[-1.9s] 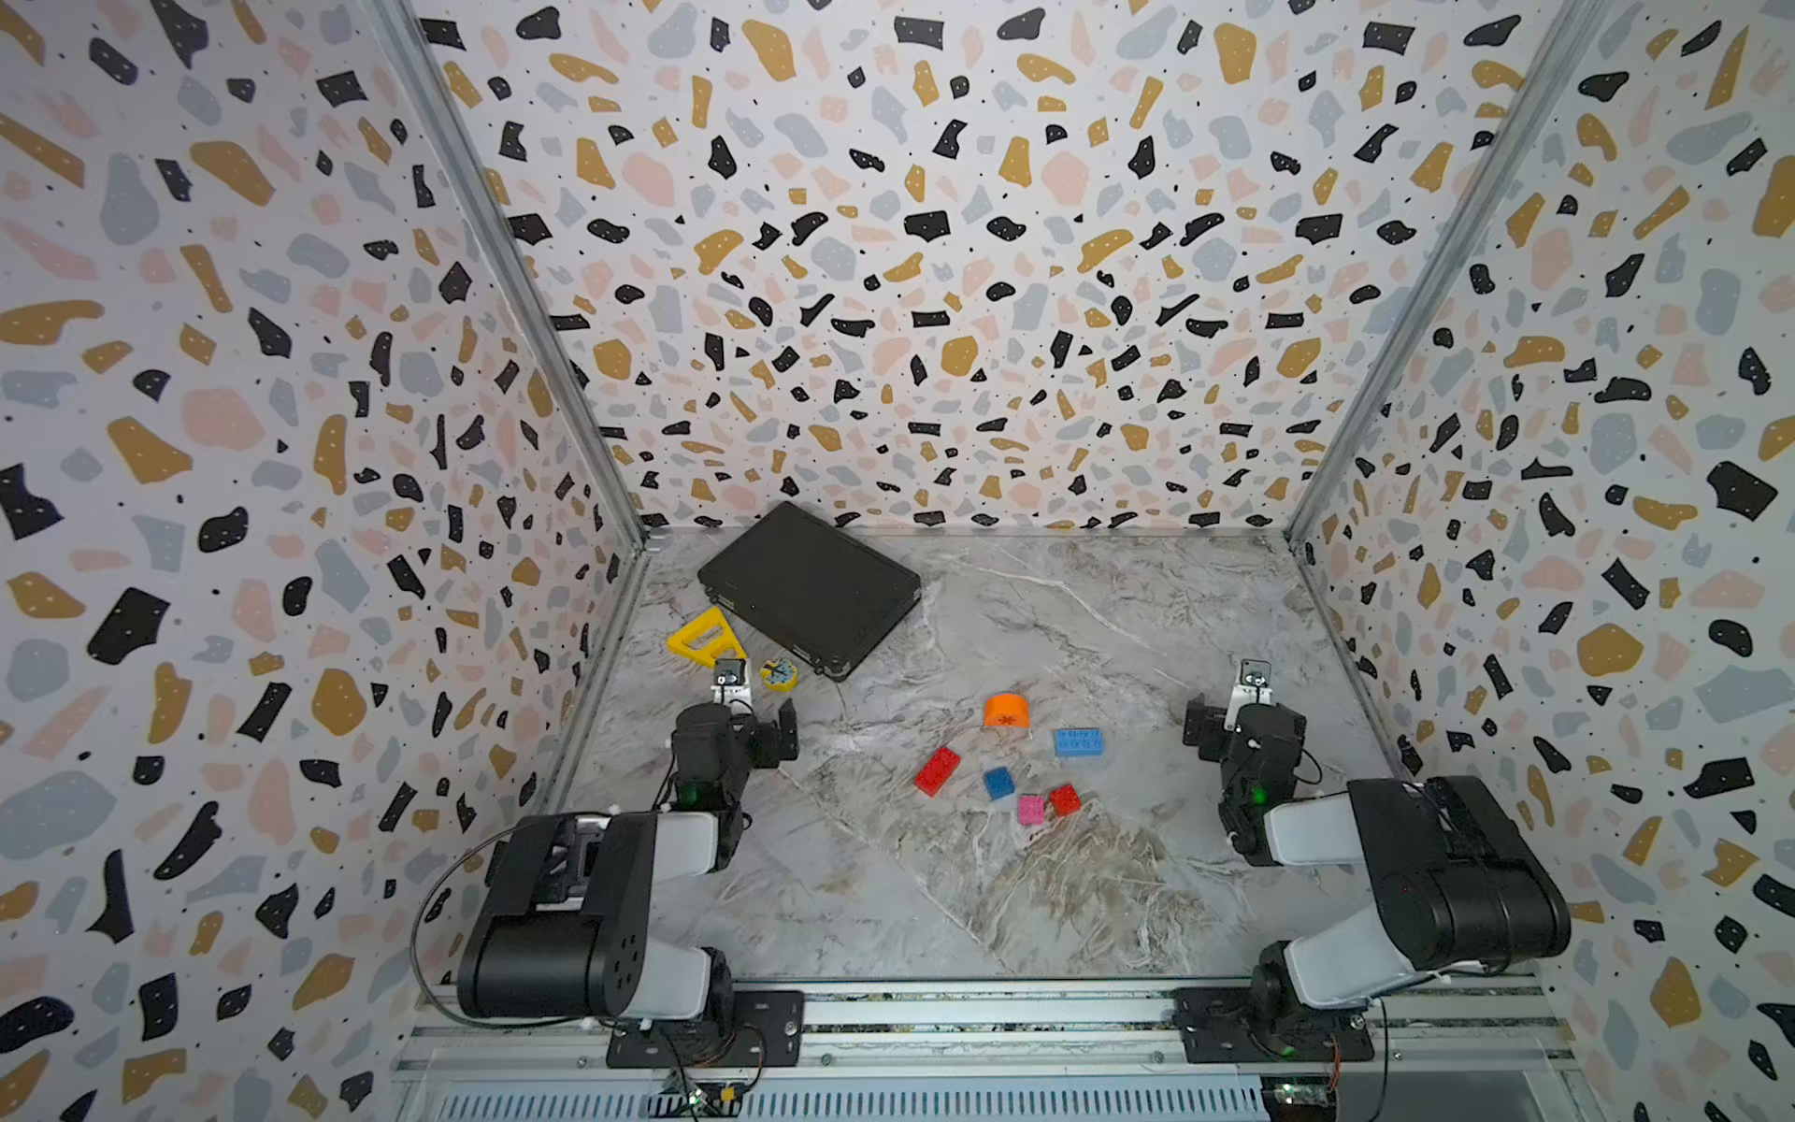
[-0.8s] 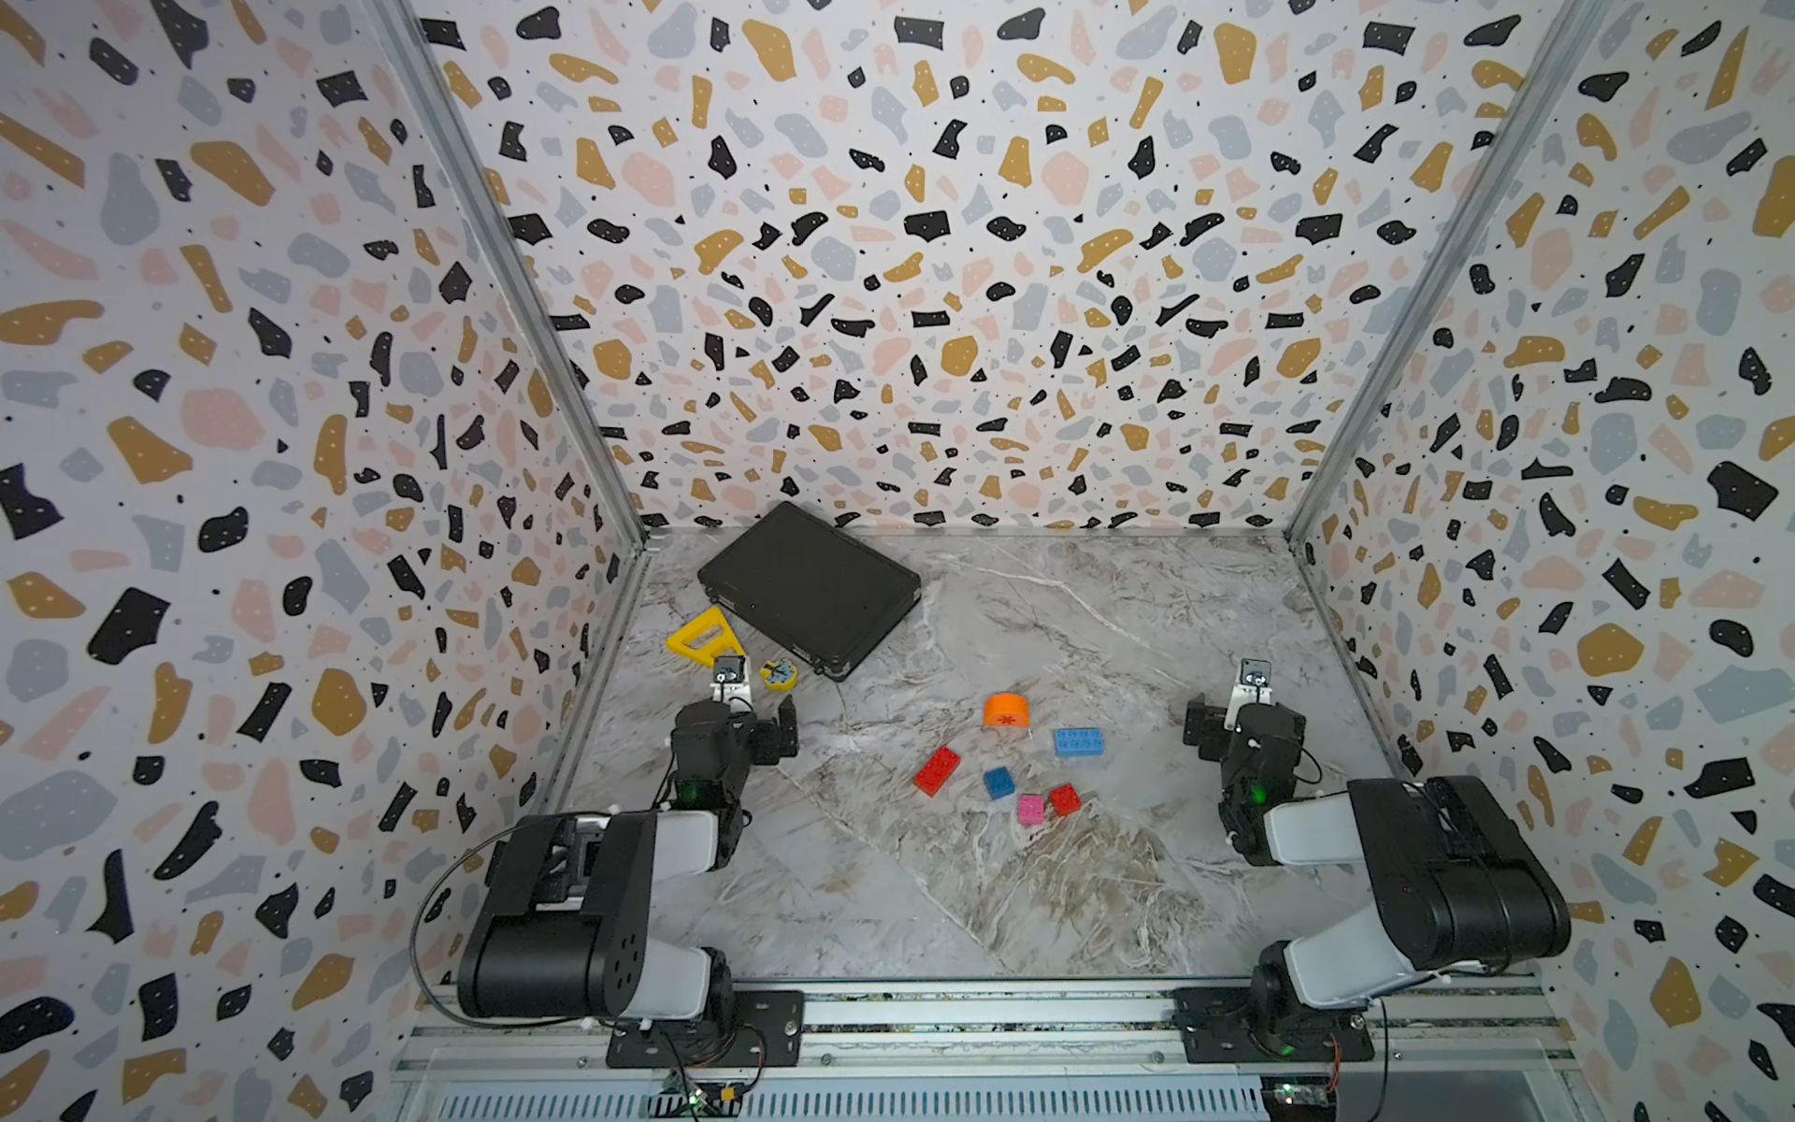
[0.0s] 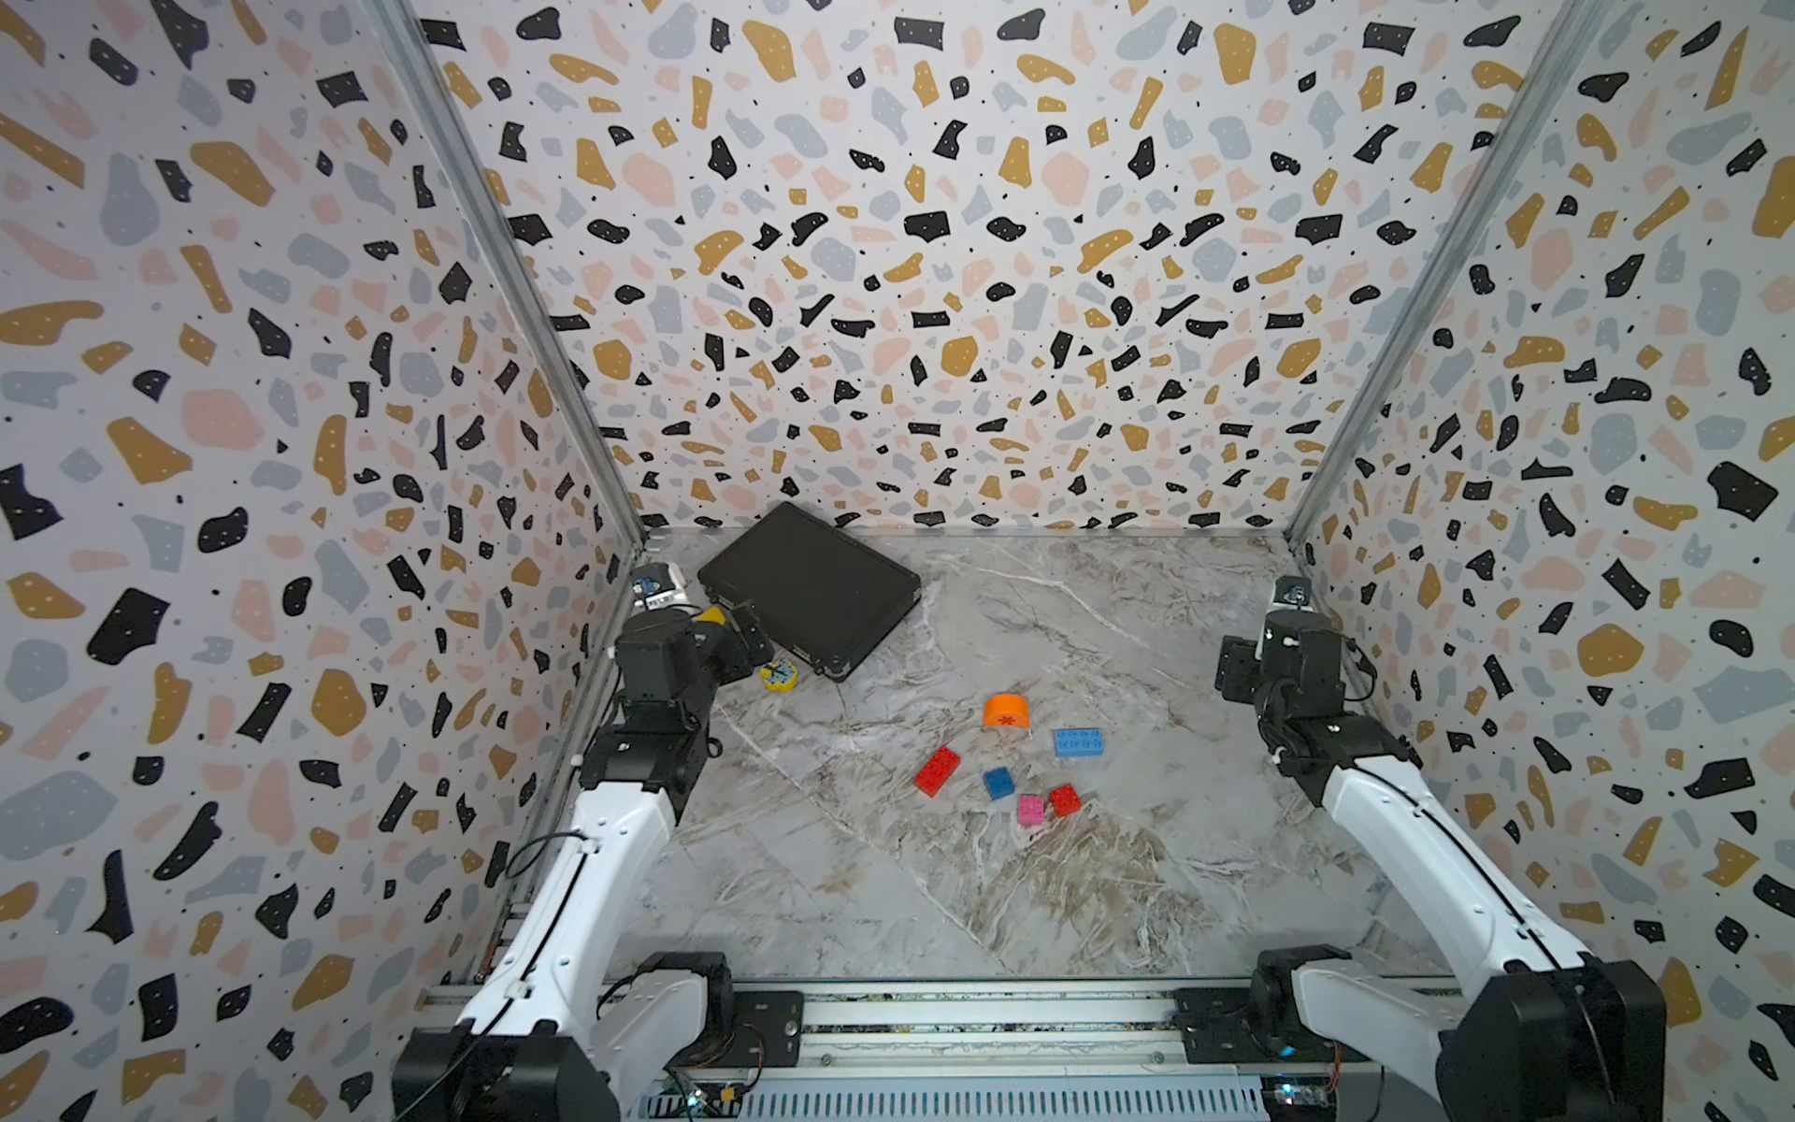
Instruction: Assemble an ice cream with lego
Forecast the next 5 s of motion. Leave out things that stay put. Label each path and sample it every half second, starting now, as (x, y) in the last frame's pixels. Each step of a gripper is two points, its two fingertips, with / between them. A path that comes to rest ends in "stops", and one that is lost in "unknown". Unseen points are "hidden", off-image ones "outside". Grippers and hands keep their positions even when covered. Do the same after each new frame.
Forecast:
left gripper: (735, 614)/(766, 654) (861, 676)/(855, 718) (920, 760)/(897, 808) stops
right gripper: (1226, 693)/(1237, 651) (1189, 721)/(1181, 676) (1111, 738)/(1144, 749) (1086, 762)/(1120, 763) (1062, 787)/(1095, 777) (1051, 800)/(1084, 785) (1050, 806)/(1081, 789) (1051, 808)/(1078, 793) (1050, 806)/(1075, 792) (1045, 803)/(1070, 789) (1026, 816)/(1054, 805)

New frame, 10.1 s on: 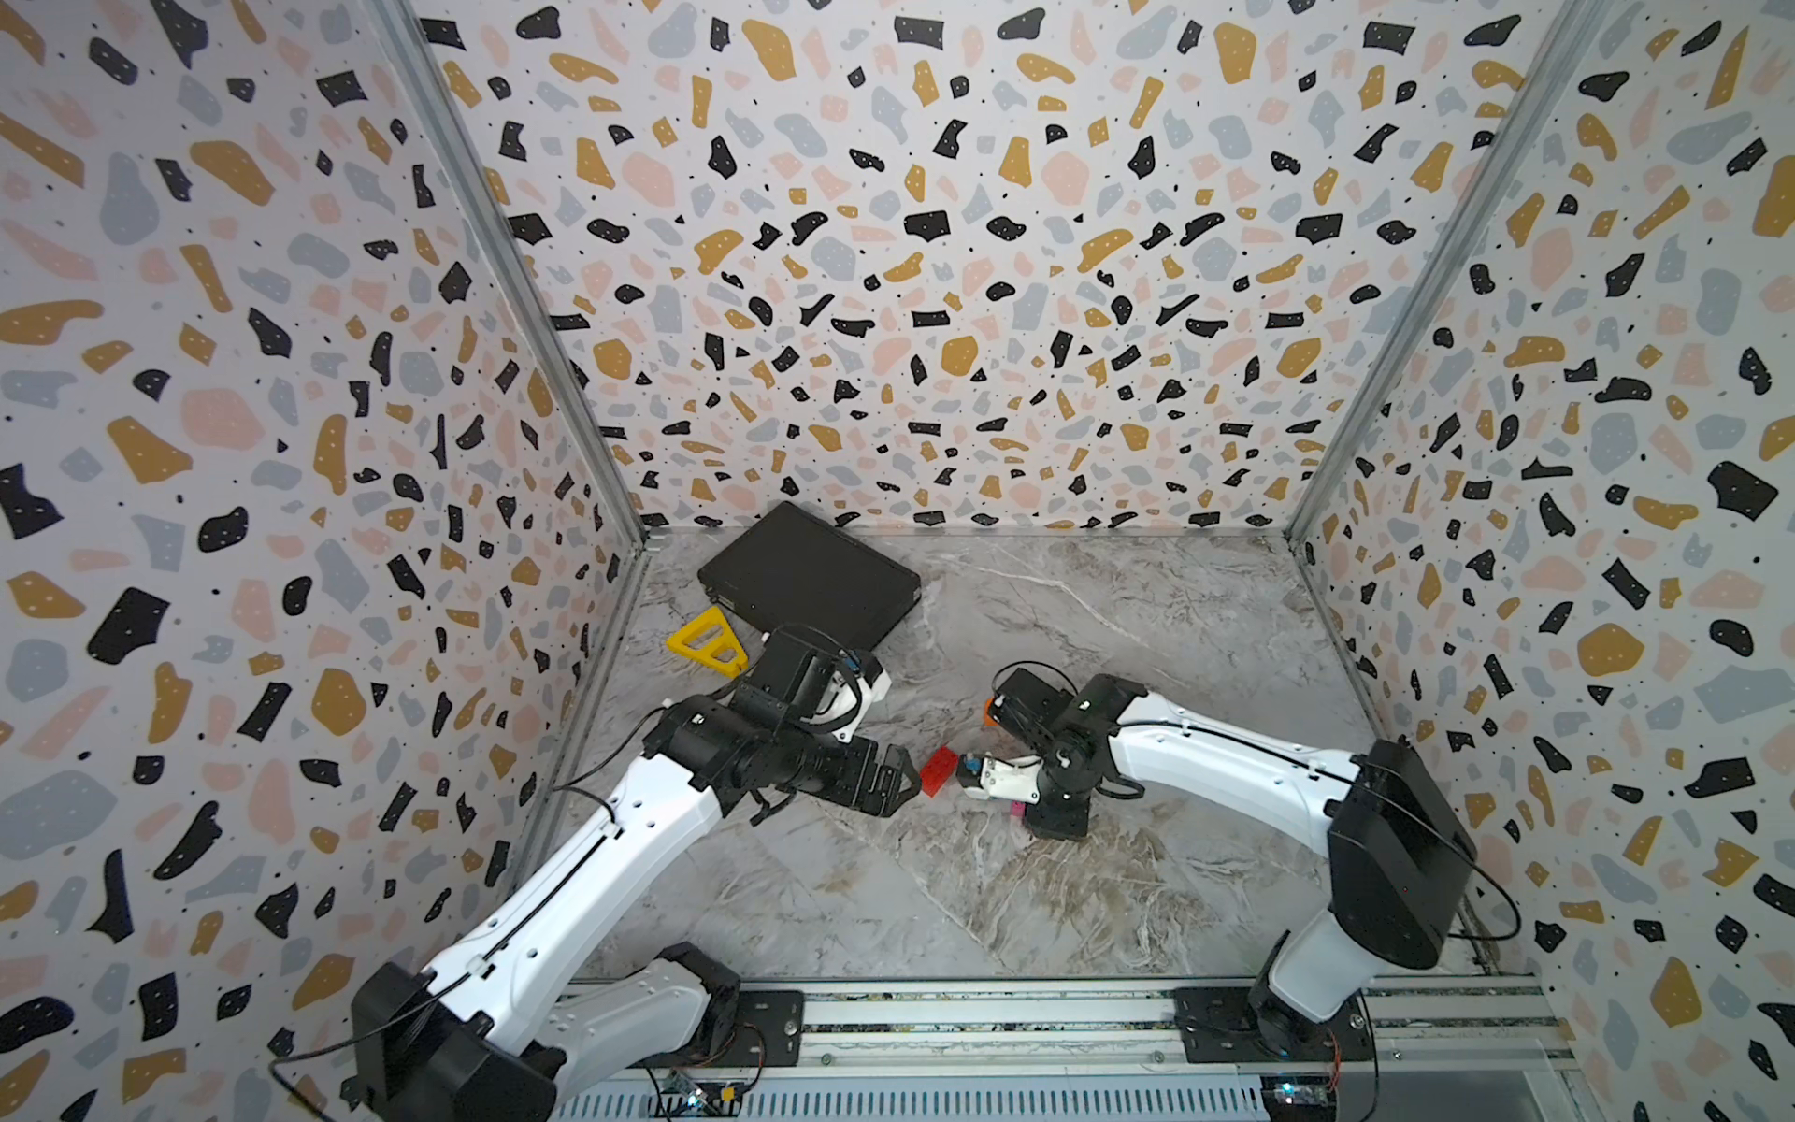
left gripper: (912, 757)/(892, 808) (906, 757)/(886, 808) (906, 757)/(886, 808) (906, 757)/(886, 808) (906, 757)/(886, 808) (906, 758)/(887, 808) (909, 760)/(889, 811) (906, 759)/(887, 810) (901, 752)/(882, 803) (896, 740)/(879, 791) (959, 724)/(940, 766)
right gripper: (1049, 836)/(1055, 799) (1039, 826)/(1042, 790) (1034, 821)/(1037, 788) (1032, 818)/(1034, 788) (1032, 816)/(1032, 788) (1029, 813)/(1029, 788) (1031, 814)/(1031, 789) (1039, 822)/(1041, 797) (1048, 829)/(1052, 802) (1054, 825)/(1061, 793) (1111, 746)/(1144, 777)

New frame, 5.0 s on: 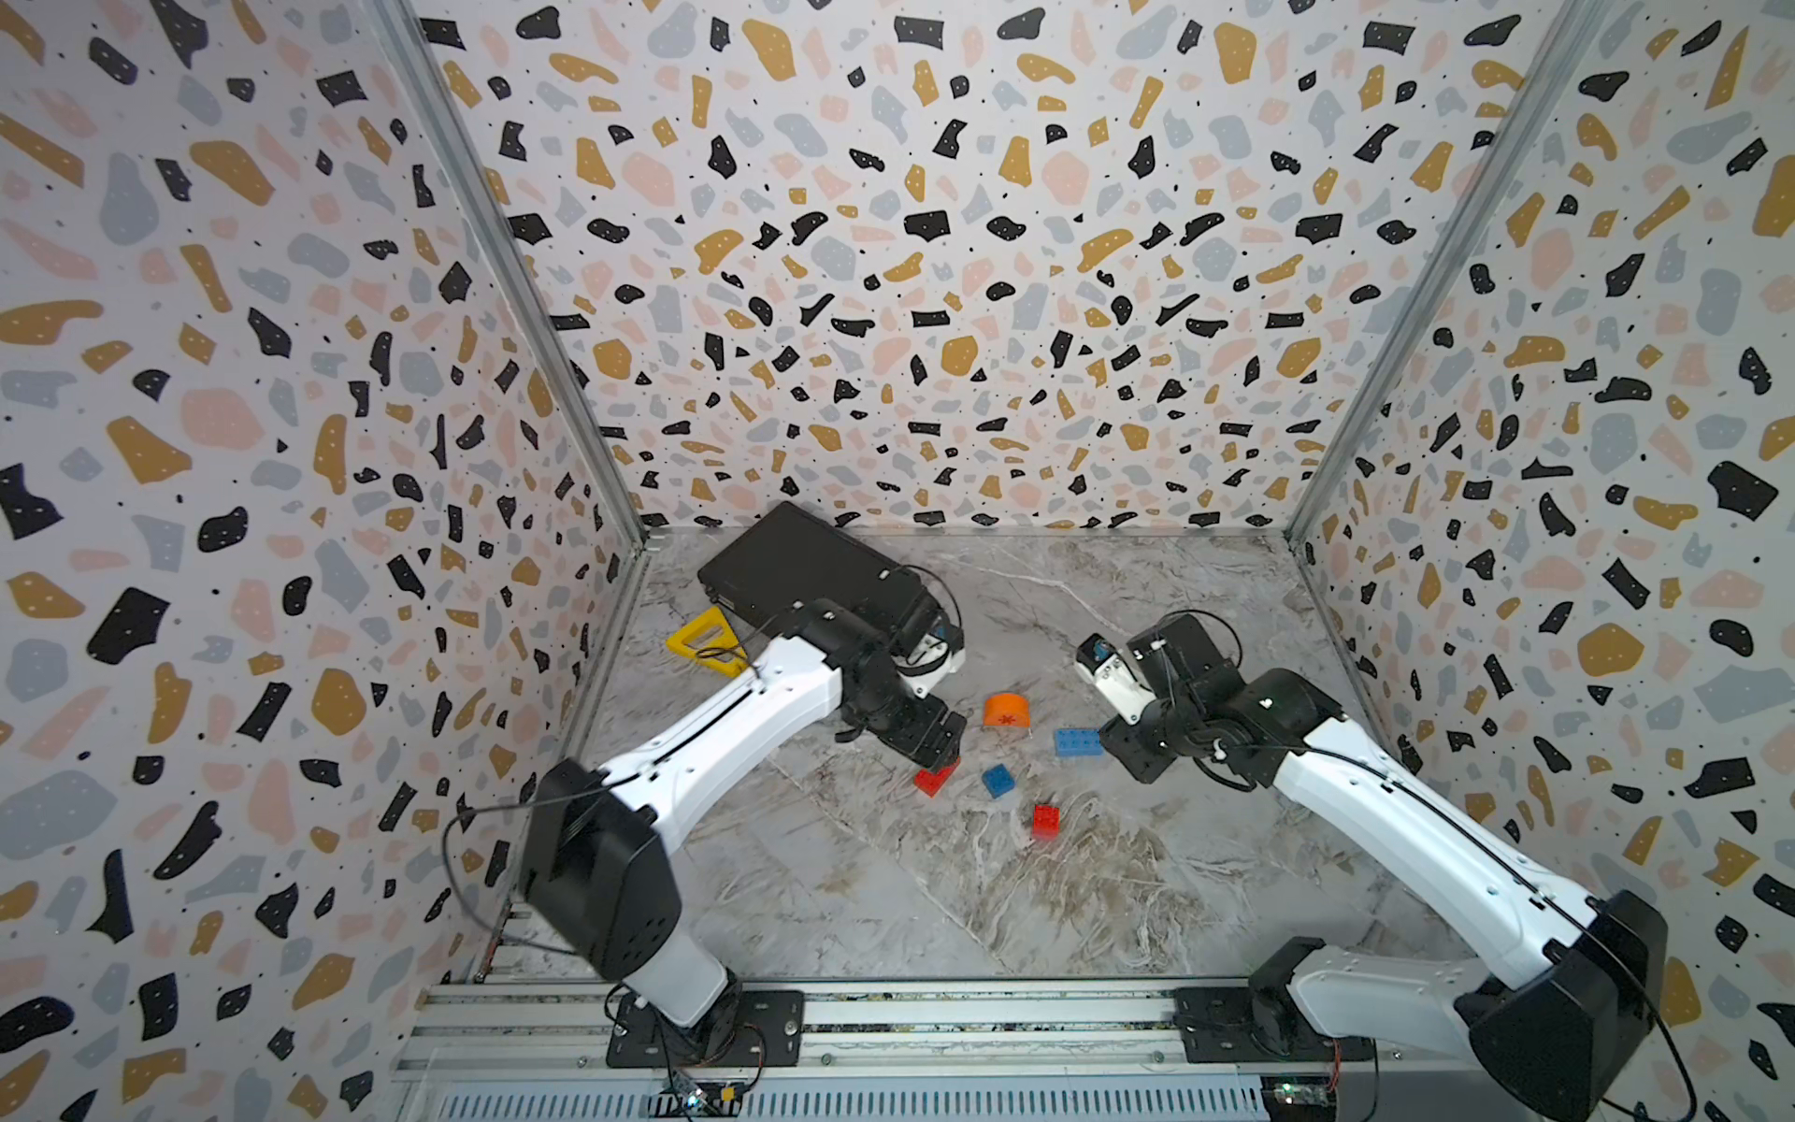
left gripper: (959, 724)/(940, 766) (997, 761)/(970, 794) (1011, 771)/(983, 802) (1013, 771)/(984, 800) (1013, 774)/(987, 795) (1013, 774)/(987, 793) (1013, 774)/(987, 792) (1013, 774)/(987, 791) (1006, 787)/(990, 807) (1003, 816)/(1000, 841) (1028, 802)/(1023, 827)
right gripper: (1111, 746)/(1144, 777) (1136, 744)/(1163, 782) (1139, 743)/(1167, 783) (1139, 743)/(1167, 783) (1139, 743)/(1167, 783) (1139, 743)/(1167, 783) (1139, 743)/(1167, 783) (1141, 743)/(1167, 783) (1170, 727)/(1192, 767) (1194, 713)/(1210, 755) (1198, 707)/(1213, 751)

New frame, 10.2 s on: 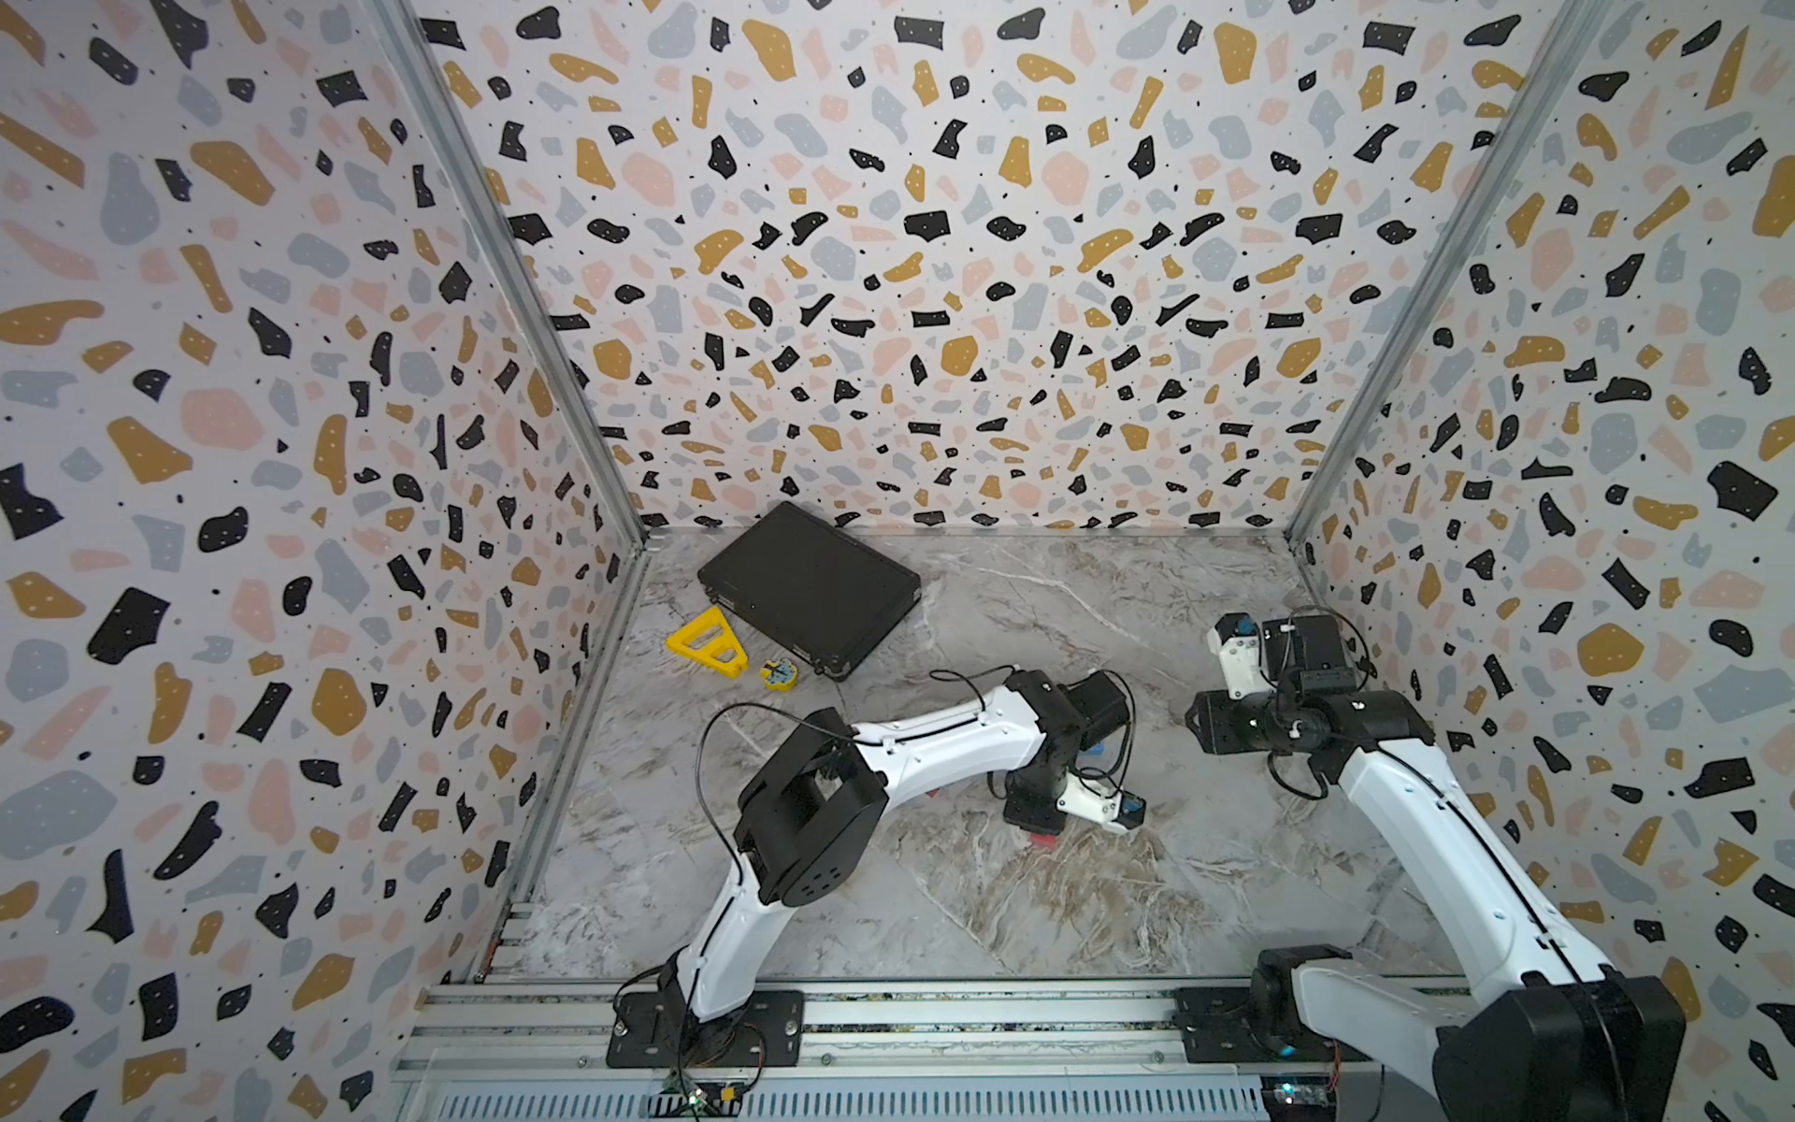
left gripper: (1046, 805)/(1038, 830) (1038, 815)/(1030, 843) (1024, 827)/(1015, 861) (944, 796)/(939, 831) (928, 761)/(901, 807) (927, 732)/(896, 783) stops
right gripper: (1192, 707)/(1209, 752) (1192, 707)/(1209, 752) (1192, 707)/(1209, 752) (1161, 719)/(1183, 754) (1106, 742)/(1135, 752) (1094, 750)/(1104, 719) (1082, 752)/(1087, 722) stops

